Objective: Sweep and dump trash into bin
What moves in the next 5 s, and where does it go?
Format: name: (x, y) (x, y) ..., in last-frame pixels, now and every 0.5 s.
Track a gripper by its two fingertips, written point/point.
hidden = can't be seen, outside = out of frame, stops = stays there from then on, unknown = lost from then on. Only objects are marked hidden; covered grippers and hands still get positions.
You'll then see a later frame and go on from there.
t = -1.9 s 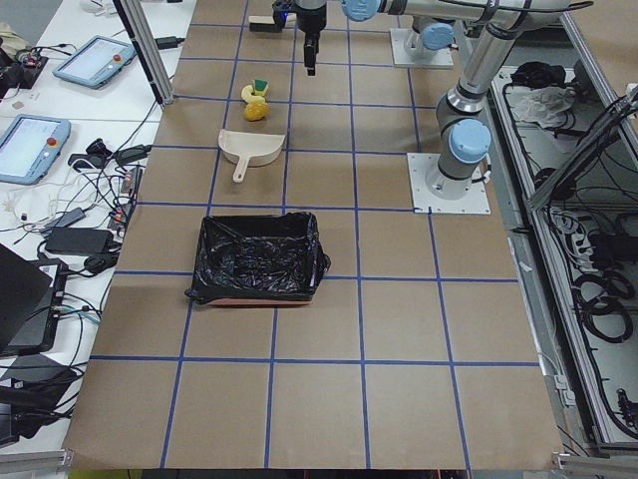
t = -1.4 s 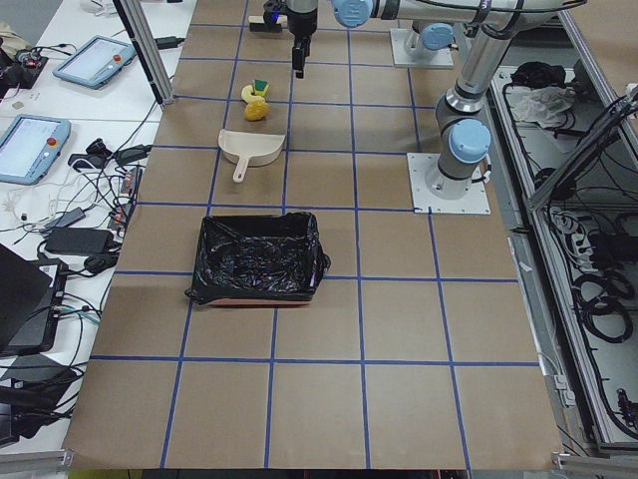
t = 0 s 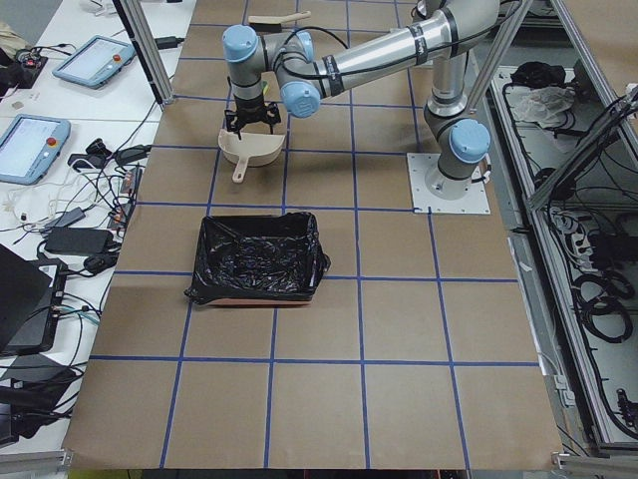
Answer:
robot's left gripper: (242, 138)/(271, 132) (232, 150)/(260, 150) (227, 161)/(254, 162) (229, 167)/(255, 166) (230, 169)/(256, 168) (235, 172)/(252, 171) (239, 174)/(249, 174) (240, 165)/(249, 165) stops
robot's right gripper: outside outside (299, 3)/outside (299, 14)/(298, 2) (298, 21)/(297, 10) (298, 23)/(298, 13) (299, 23)/(300, 14) (299, 23)/(300, 16) (298, 22)/(299, 17) (297, 22)/(298, 19) (291, 33)/(291, 30)

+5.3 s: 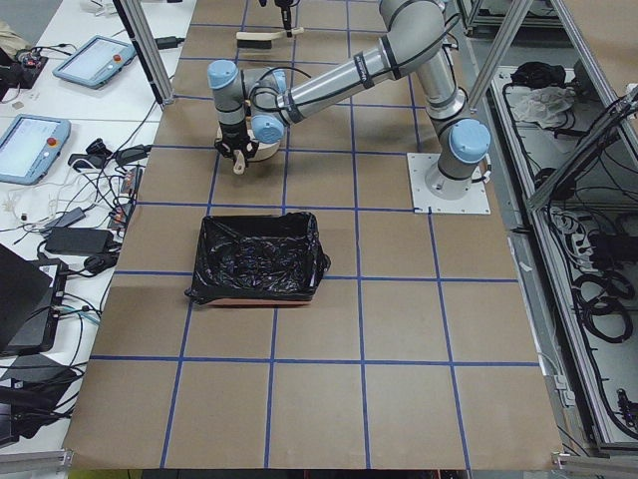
hand brush with black bristles: (265, 38) (265, 51) (265, 64) (265, 78) (262, 87) hidden hidden hidden hidden hidden hidden
robot's right gripper: (289, 45)/(289, 42) (289, 60)/(290, 57) (292, 72)/(294, 69) (292, 82)/(294, 79) (288, 95)/(289, 92) (287, 107)/(288, 104) (286, 120)/(288, 117) (286, 126)/(288, 123) (285, 130)/(287, 128) (282, 116)/(284, 114) (280, 109)/(282, 107)

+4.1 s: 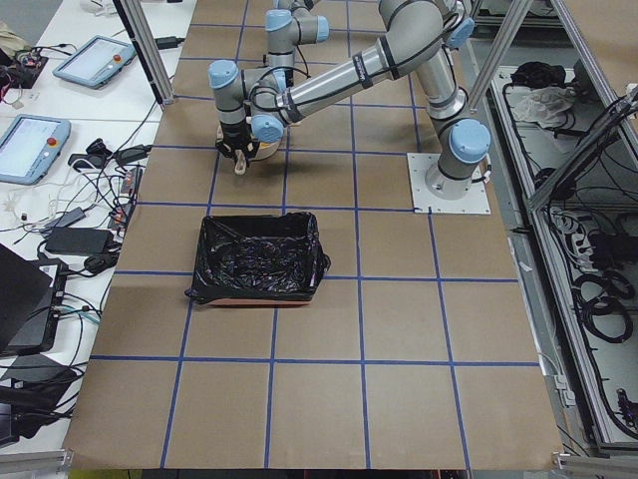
robot's right gripper: (284, 129)/(286, 126) (281, 113)/(283, 111) (279, 109)/(282, 107) (283, 109)/(284, 105) (286, 115)/(288, 112) (287, 115)/(288, 111) (287, 117)/(289, 113) (289, 118)/(290, 115) (287, 119)/(287, 115) (292, 123)/(293, 119) (301, 130)/(302, 126)

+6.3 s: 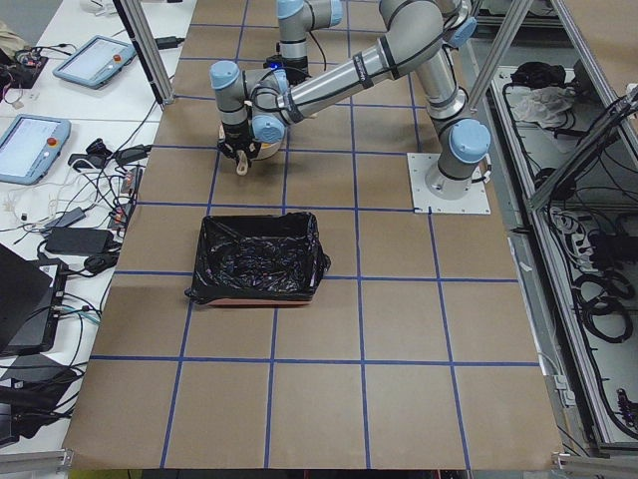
beige dustpan: (249, 145) (248, 144) (248, 144) (246, 144) (241, 145) (237, 146) (241, 157) (256, 192) (270, 226) (271, 239) (273, 251)
hand brush with black bristles: (277, 115) (274, 98) (271, 80) (268, 58) (265, 23) (270, 16) stops
orange-yellow toy potato: (266, 139) (266, 138) (265, 137) (264, 137) (261, 139) (259, 140) (264, 151) (279, 187) (290, 223) (288, 238) (286, 253)
yellow and green sponge: hidden hidden hidden hidden (250, 129) (247, 131) (251, 144) (266, 180) (277, 214) (274, 228) (270, 241)
robot's left gripper: (241, 166)/(250, 166) (241, 166)/(250, 166) (240, 166)/(249, 166) (238, 167)/(247, 167) (237, 170)/(247, 169) (235, 173)/(245, 172) (239, 191)/(250, 190) (252, 241)/(265, 241) (253, 270)/(266, 271) (242, 288)/(255, 291) (232, 286)/(244, 291)
robot's right gripper: (298, 118)/(303, 116) (296, 114)/(301, 112) (292, 90)/(297, 88) (290, 56)/(294, 53) (288, 24)/(290, 20) (292, 16)/(294, 12) stops

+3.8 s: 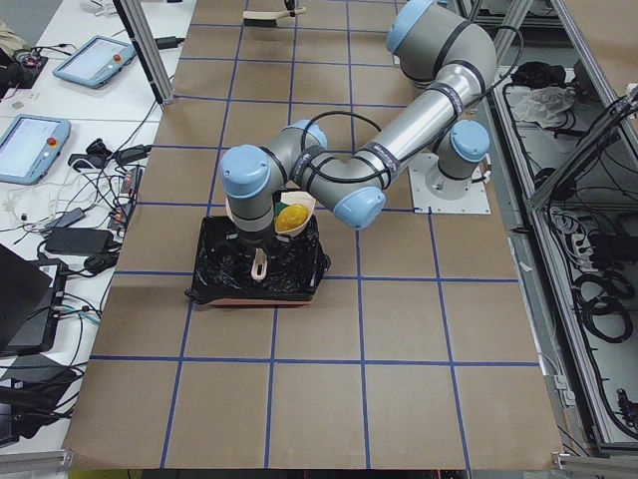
beige dustpan: (269, 222) (271, 234) (272, 247) (273, 257) (271, 257) (269, 258) (263, 259) (257, 260) (253, 256) (251, 253) (251, 242)
orange-yellow toy potato: (291, 218) (289, 233) (287, 248) (286, 259) (288, 255) (290, 251) (286, 251) (283, 251) (290, 244) (294, 241) (295, 241)
yellow and green sponge: (278, 210) (275, 223) (272, 237) (269, 246) (269, 245) (268, 245) (264, 245) (261, 245) (267, 241) (273, 239) (275, 240)
robot's left gripper: (256, 261)/(269, 262) (245, 284)/(258, 287) (236, 288)/(249, 292) (228, 282)/(240, 287) (224, 279)/(235, 285) (219, 270)/(230, 276) (212, 267)/(223, 273) (207, 263)/(217, 269) (202, 258)/(213, 264) (201, 254)/(212, 260) (200, 251)/(210, 256)
robot's right gripper: (293, 18)/(293, 14) (293, 20)/(293, 16) (293, 20)/(293, 17) (293, 20)/(293, 17) (293, 21)/(293, 17) (288, 19)/(289, 8) (286, 4)/outside outside outside outside outside

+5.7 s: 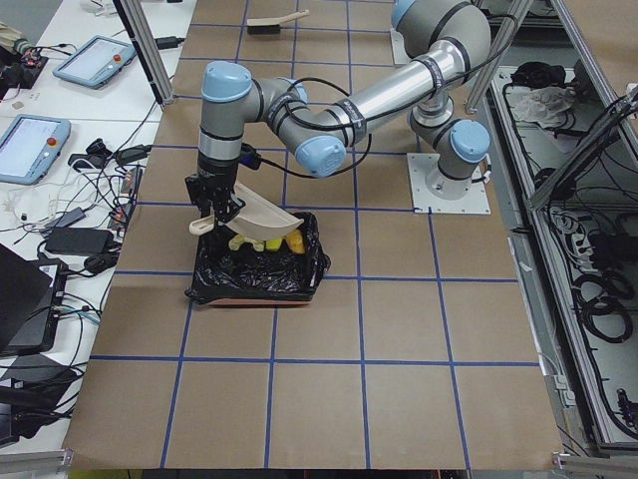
beige dustpan: (253, 215) (247, 183) (240, 151) (237, 129) (244, 134) (251, 140) (253, 143) (255, 145) stops
robot's left gripper: (208, 219)/(219, 225) (210, 190)/(222, 195) (216, 160)/(227, 162) (230, 155)/(240, 155) (239, 159)/(249, 159) (245, 163)/(255, 163) (245, 165)/(254, 165) (246, 167)/(256, 167) (244, 167)/(254, 167) (243, 168)/(253, 168) (236, 161)/(253, 160)

